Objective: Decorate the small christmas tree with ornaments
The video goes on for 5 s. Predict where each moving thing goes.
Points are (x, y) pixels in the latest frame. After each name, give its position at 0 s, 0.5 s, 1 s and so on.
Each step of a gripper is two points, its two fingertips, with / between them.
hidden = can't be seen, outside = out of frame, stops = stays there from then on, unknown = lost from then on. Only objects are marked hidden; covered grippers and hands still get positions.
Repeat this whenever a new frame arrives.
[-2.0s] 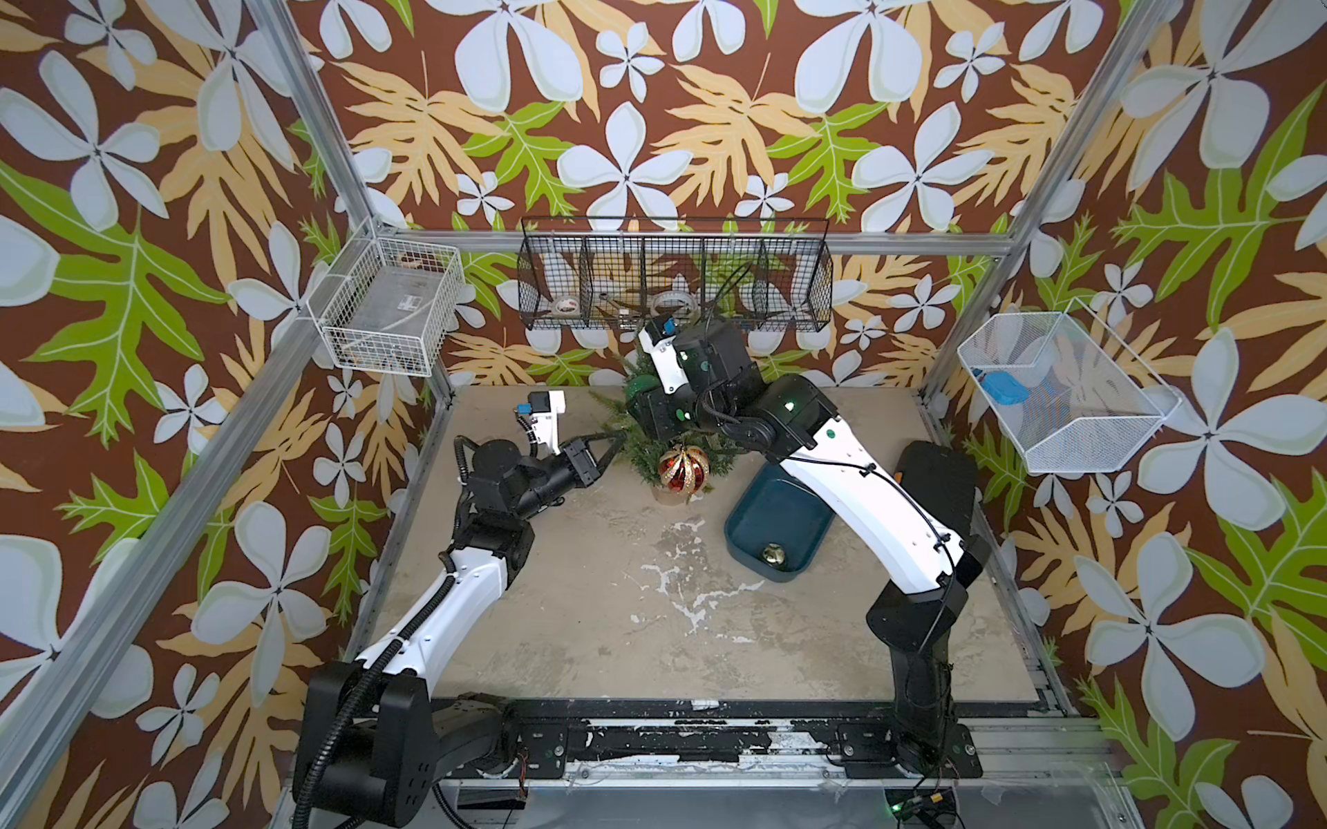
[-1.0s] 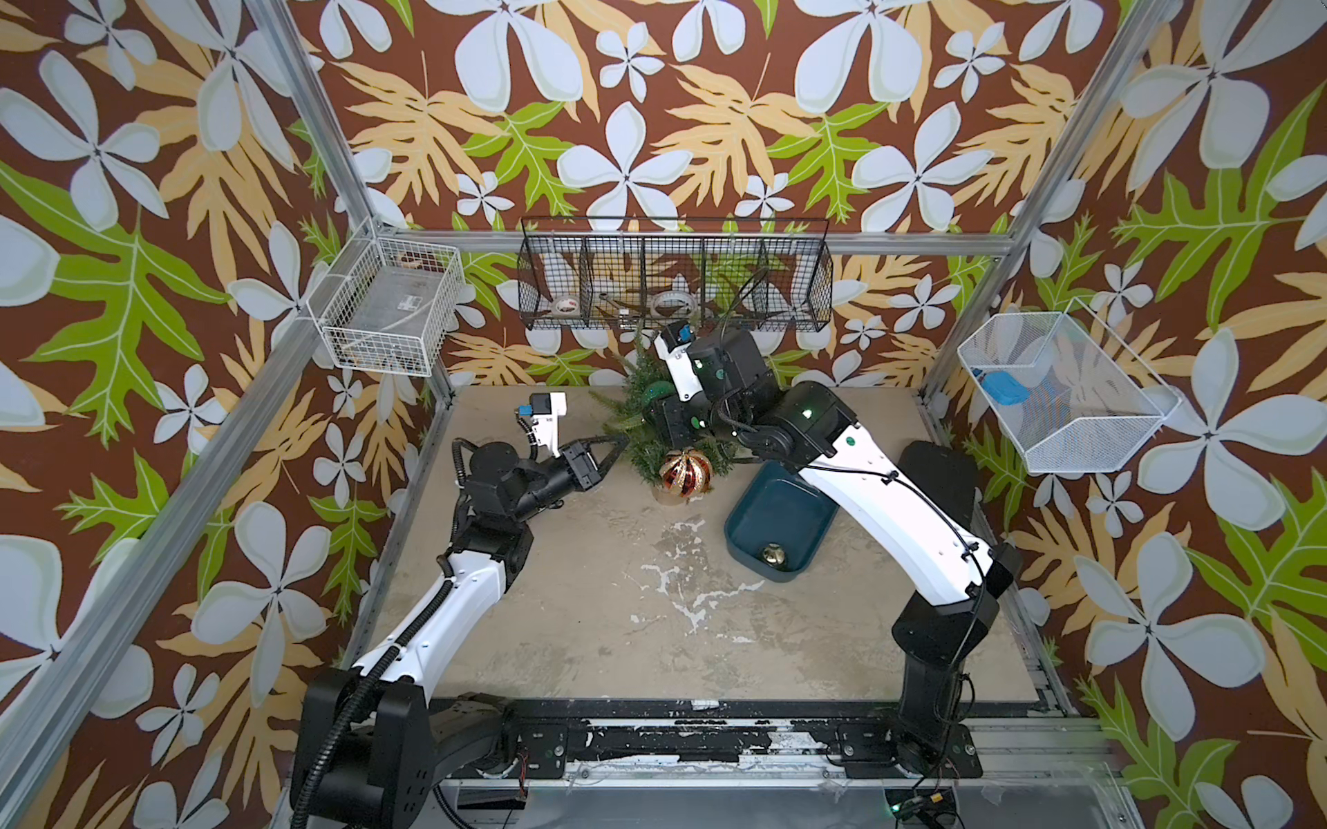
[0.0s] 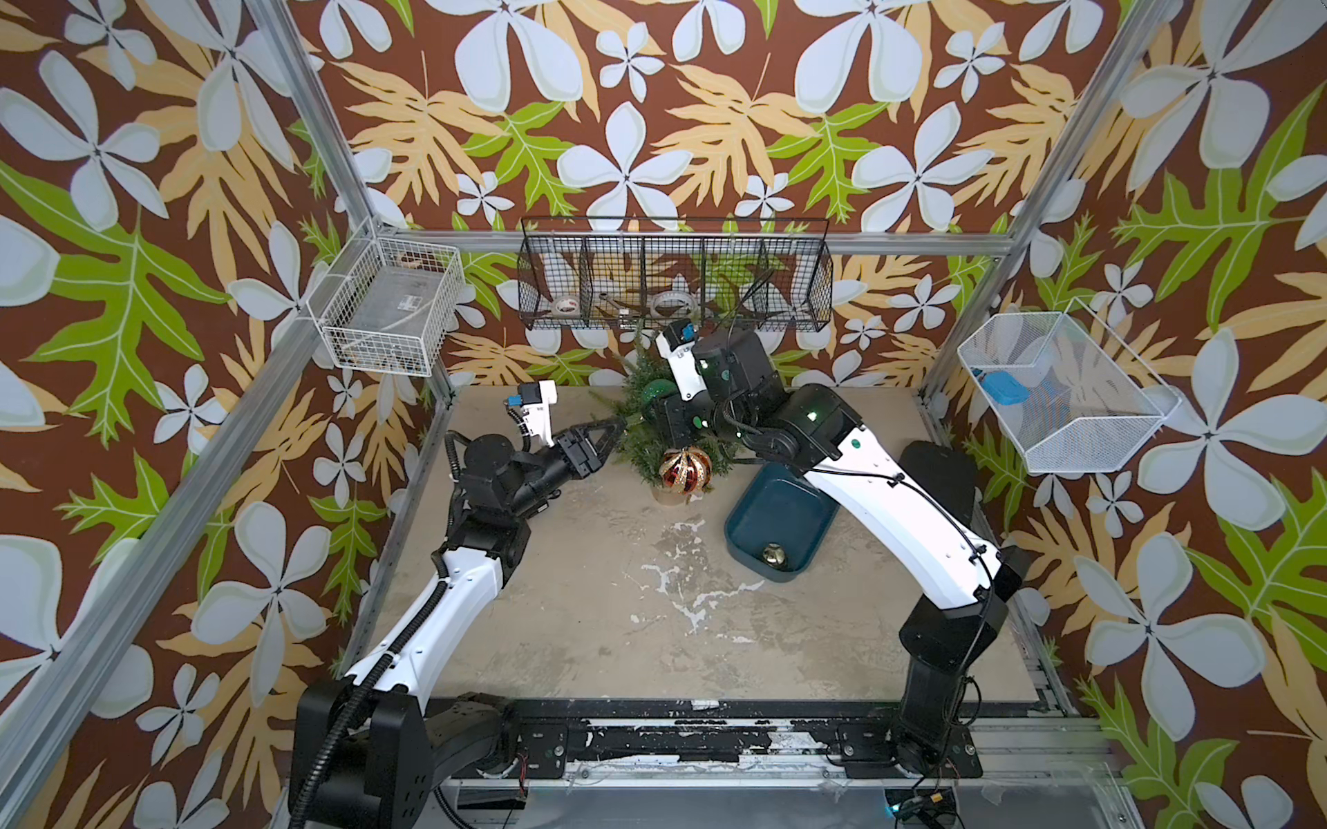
green glitter ball ornament: (657, 396) (657, 398) (657, 400) (651, 400) (646, 388) (645, 388) (630, 398) (609, 417) (611, 452) (619, 473) (620, 475)
robot's right gripper: (644, 411)/(674, 399) (643, 413)/(672, 401) (645, 414)/(674, 402) (640, 413)/(674, 399) (650, 398)/(686, 384) (635, 386)/(674, 373) (617, 403)/(647, 391) (617, 407)/(642, 395) (632, 407)/(659, 395) (640, 407)/(667, 394) (681, 405)/(712, 389)

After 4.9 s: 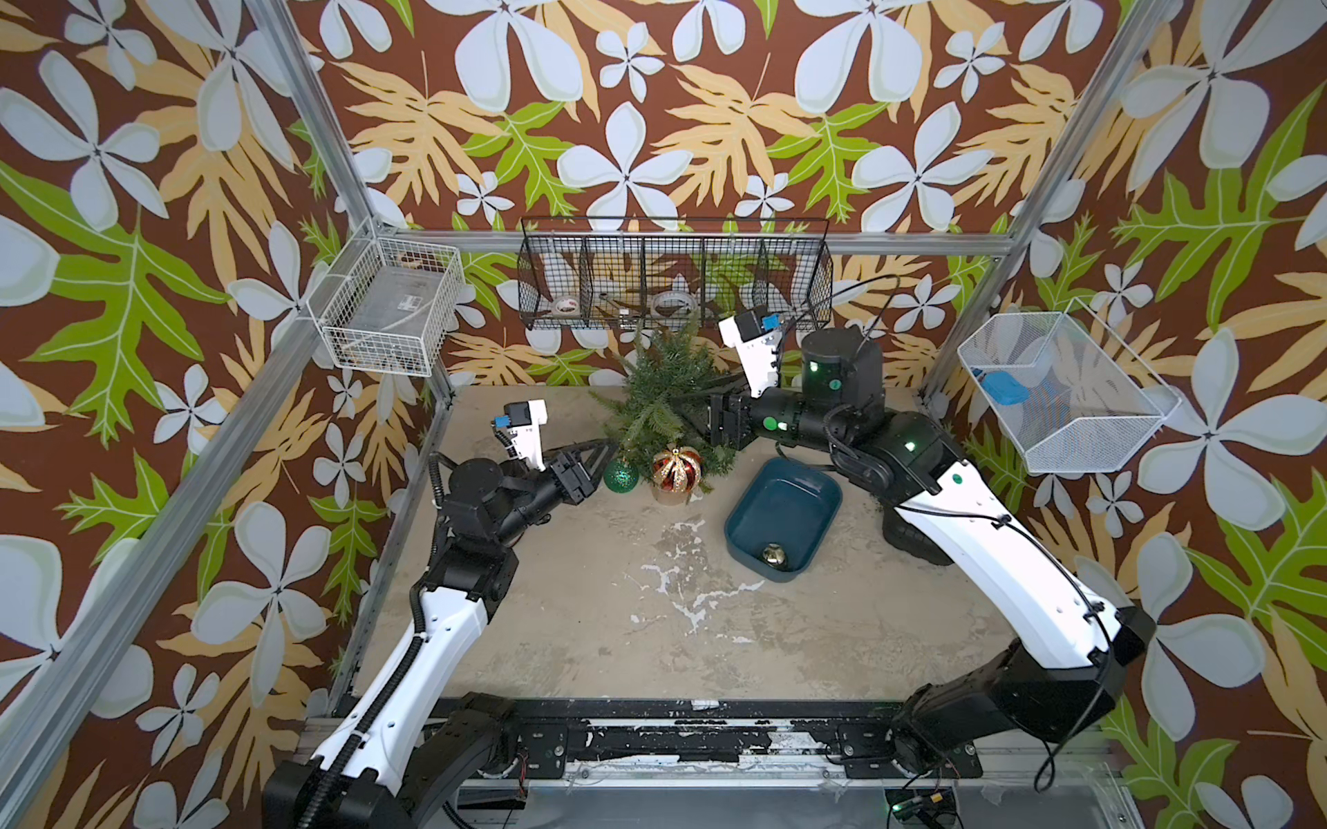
gold ball ornament: (773, 555) (773, 555) (773, 555) (773, 555) hidden hidden (782, 516) (791, 478) (790, 476) (783, 496) hidden
robot's left gripper: (602, 442)/(615, 441) (590, 482)/(611, 481) (608, 545)/(630, 545) (619, 576)/(641, 576) (619, 577)/(641, 576) (619, 577)/(640, 576) (619, 573)/(640, 572) (624, 544)/(644, 544) (632, 508)/(649, 511) (633, 516)/(650, 521) (625, 528)/(644, 532)
robot's right gripper: (671, 403)/(701, 388) (774, 429)/(810, 421) (777, 494)/(813, 490) (768, 541)/(799, 537) (764, 558)/(795, 554) (758, 558)/(787, 554) (765, 527)/(792, 525) (786, 471)/(808, 475) (781, 454)/(795, 458) (782, 502)/(805, 507) (754, 524)/(782, 520)

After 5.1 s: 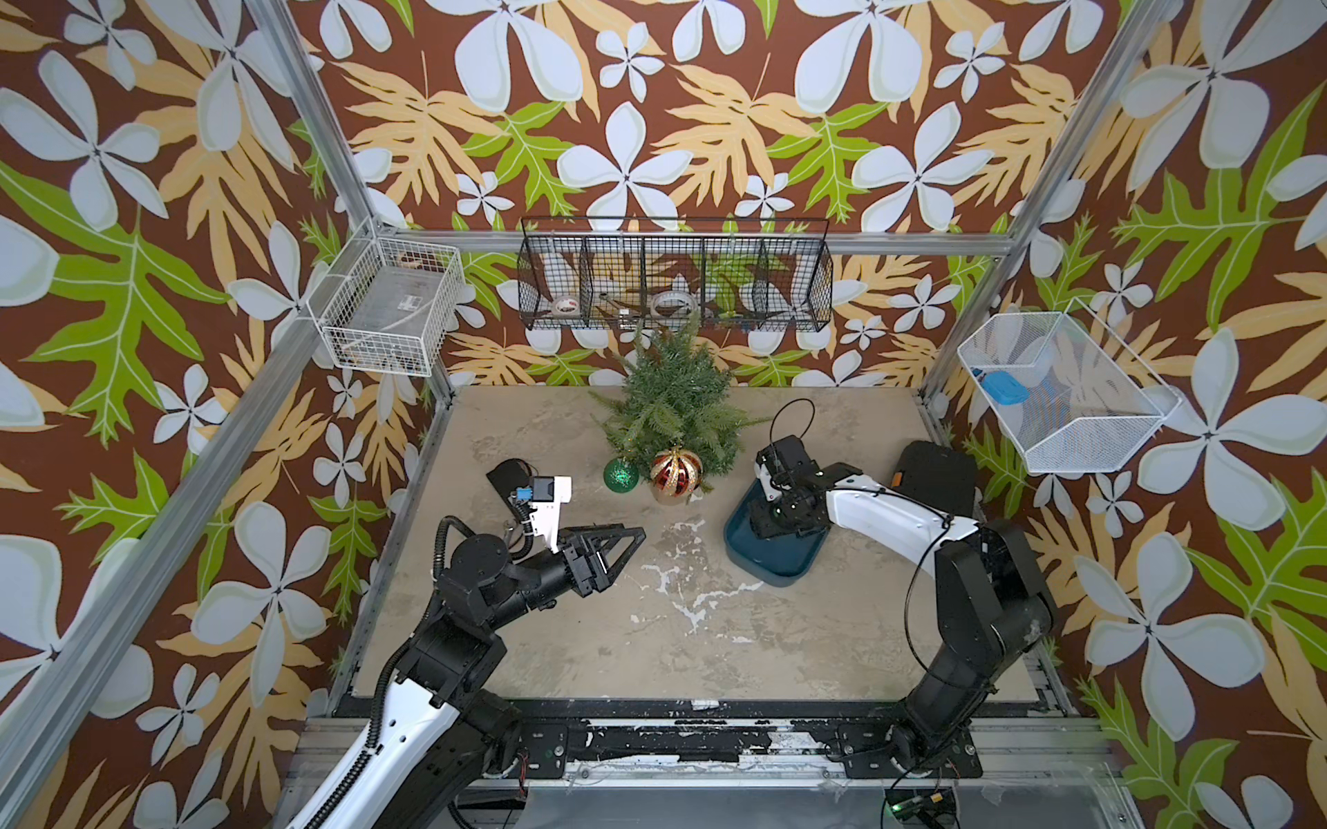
gold ball ornament: hidden hidden hidden (775, 518) (775, 518) (773, 520) (773, 520) (777, 510) (798, 437) (767, 412) (766, 412)
robot's left gripper: (625, 528)/(644, 533) (626, 529)/(645, 534) (626, 531)/(645, 535) (625, 531)/(644, 535) (626, 531)/(645, 533) (626, 533)/(646, 535) (626, 534)/(645, 536) (626, 534)/(645, 537) (623, 493)/(645, 498) (635, 444)/(655, 450) (673, 424)/(679, 430)
robot's right gripper: (754, 526)/(782, 520) (762, 515)/(799, 507) (766, 514)/(806, 508) (760, 521)/(793, 516) (756, 527)/(791, 520) (763, 534)/(799, 524) (764, 539)/(796, 530) (767, 525)/(795, 518) (781, 439)/(812, 437) (754, 420)/(765, 414) (761, 419)/(757, 412)

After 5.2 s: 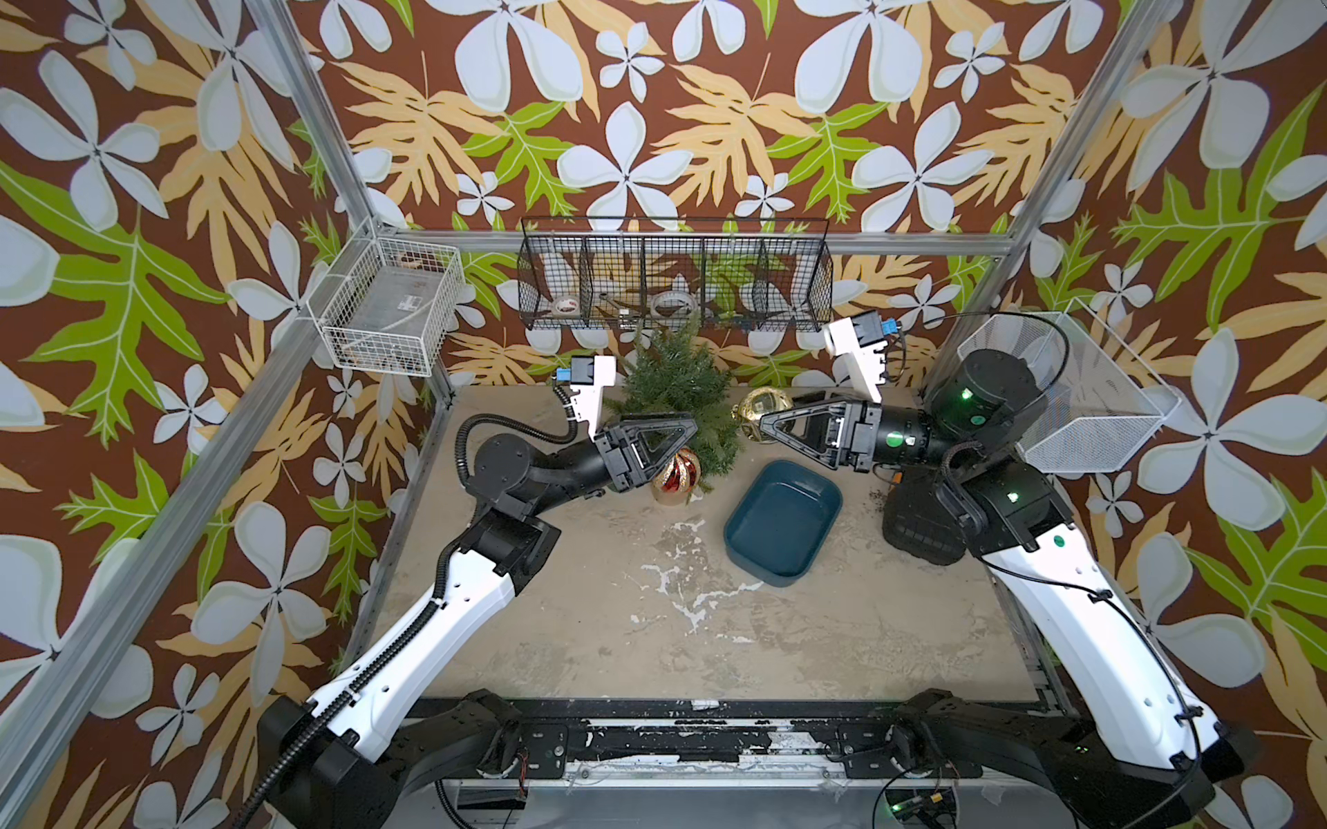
gold ball ornament: (765, 412) (767, 410) (769, 410) (773, 410) (774, 410) (776, 410) (777, 410) (778, 408) (790, 402) (783, 398) (778, 403)
robot's left gripper: (691, 417)/(695, 425) (723, 422)/(722, 436) (734, 414)/(727, 433) (733, 425)/(730, 433) (739, 420)/(732, 433) (744, 414)/(734, 429) (741, 423)/(737, 429) (742, 428)/(741, 429) (729, 412)/(728, 413) (728, 406)/(728, 406) (726, 393)/(727, 394)
robot's right gripper: (760, 422)/(753, 415) (763, 421)/(752, 414) (767, 421)/(754, 413) (770, 420)/(756, 412) (771, 421)/(758, 413) (773, 422)/(759, 413) (774, 421)/(760, 412) (776, 419)/(761, 410) (785, 410)/(777, 403) (777, 403)/(776, 398) (769, 407)/(773, 404)

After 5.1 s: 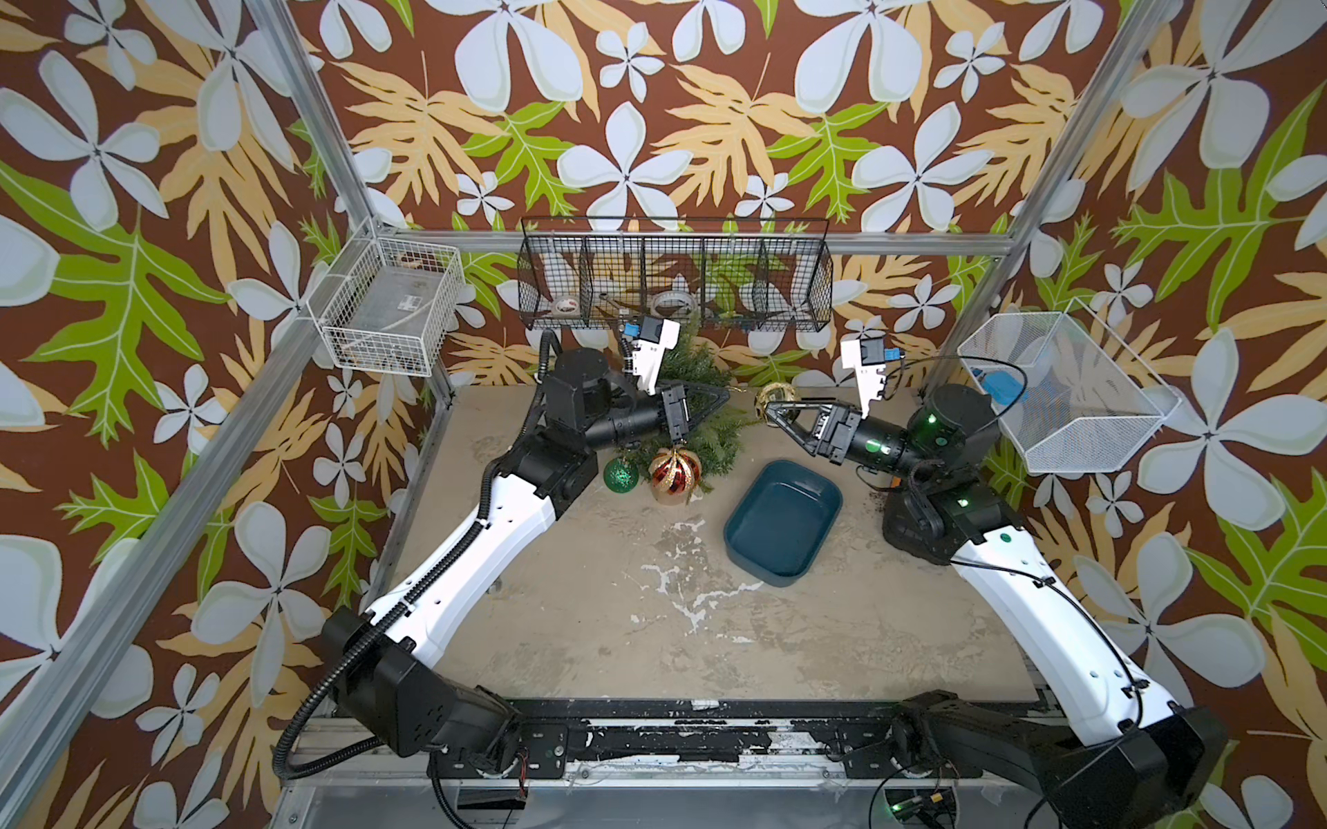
robot's left gripper: (726, 393)/(728, 393) (730, 395)/(732, 395) (744, 403)/(746, 404) (749, 409)/(751, 409) (746, 416)/(748, 417) stops
robot's right gripper: (768, 407)/(772, 404) (769, 414)/(774, 411) (781, 416)/(786, 415) (781, 417)/(786, 417) (775, 427)/(779, 428) (773, 432)/(777, 434) (770, 430)/(774, 433) (769, 424)/(773, 427) (774, 421)/(777, 423) (773, 416)/(776, 419) (768, 425)/(772, 429)

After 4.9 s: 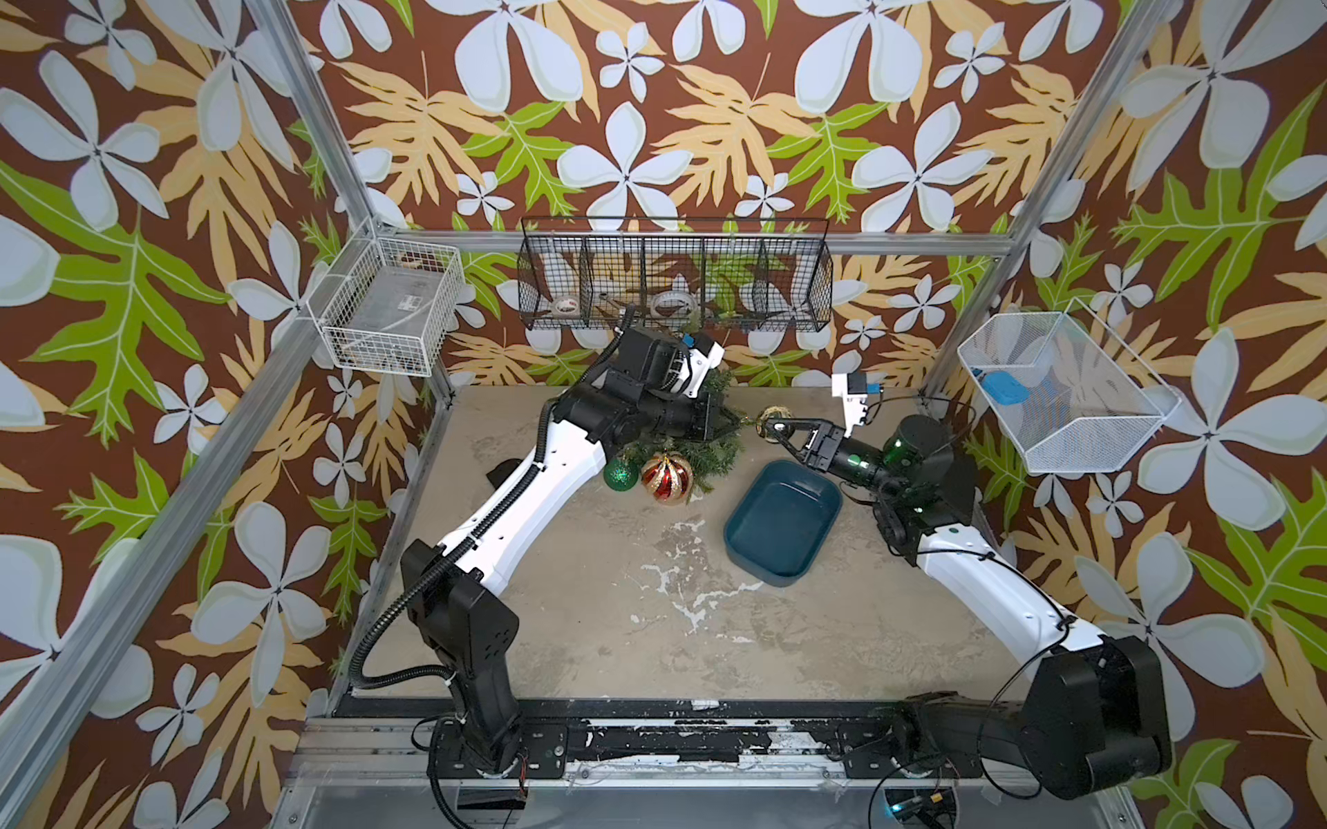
gold ball ornament: (775, 425) (775, 431) (772, 440) (761, 462) (754, 451) (748, 440) (745, 449) stops
robot's left gripper: (740, 424)/(741, 424) (739, 424)/(742, 424) (737, 424)/(745, 424) (735, 421)/(742, 421) (728, 409)/(746, 409) (718, 390)/(749, 392) (616, 411)/(663, 411) (511, 523)/(565, 508) (473, 542)/(526, 523) (491, 523)/(544, 512) unknown
robot's right gripper: (768, 423)/(772, 427) (768, 433)/(772, 437) (767, 434)/(772, 439) (770, 432)/(776, 437) (783, 440)/(794, 442) (791, 446)/(810, 445) (810, 444)/(846, 442) (858, 488)/(915, 504) (877, 525)/(934, 542) (868, 507)/(923, 519) unknown

